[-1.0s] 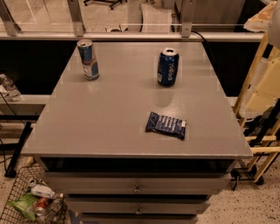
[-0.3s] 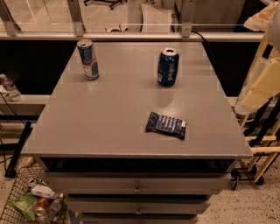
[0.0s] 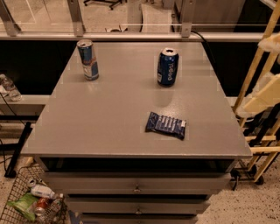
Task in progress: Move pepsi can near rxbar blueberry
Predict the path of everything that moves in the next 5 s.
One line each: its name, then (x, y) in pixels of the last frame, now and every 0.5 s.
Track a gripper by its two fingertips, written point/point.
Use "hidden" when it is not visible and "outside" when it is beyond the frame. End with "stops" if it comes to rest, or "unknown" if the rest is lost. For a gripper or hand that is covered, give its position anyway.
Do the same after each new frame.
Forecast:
blue Pepsi can: (168, 67) (168, 67) (168, 67) (168, 67) (168, 67) (168, 67) (168, 67) (168, 67) (167, 67) (174, 65) (183, 68)
robot gripper with yellow fingers: (239, 113)/(260, 45) (222, 105)/(248, 58) (211, 96)/(239, 58) (202, 86)/(232, 50) (189, 75)/(219, 44) (177, 71)/(206, 44) (168, 70)/(194, 46) (160, 71)/(181, 48) (156, 68)/(171, 53) (164, 65)/(178, 49) (173, 68)/(187, 51)

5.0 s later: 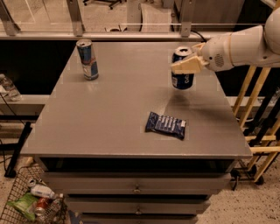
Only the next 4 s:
blue Pepsi can: (183, 68) (184, 80) (183, 88) (184, 91) (184, 98) (184, 99) (184, 100) (183, 100) (182, 100)
robot gripper with yellow fingers: (173, 68)/(187, 51) (173, 80)/(189, 62) (172, 89)/(187, 71) (173, 91)/(189, 74) (174, 98)/(190, 81) (174, 100)/(191, 83) (174, 100)/(191, 83) (171, 104)/(190, 84) (166, 114)/(192, 81)

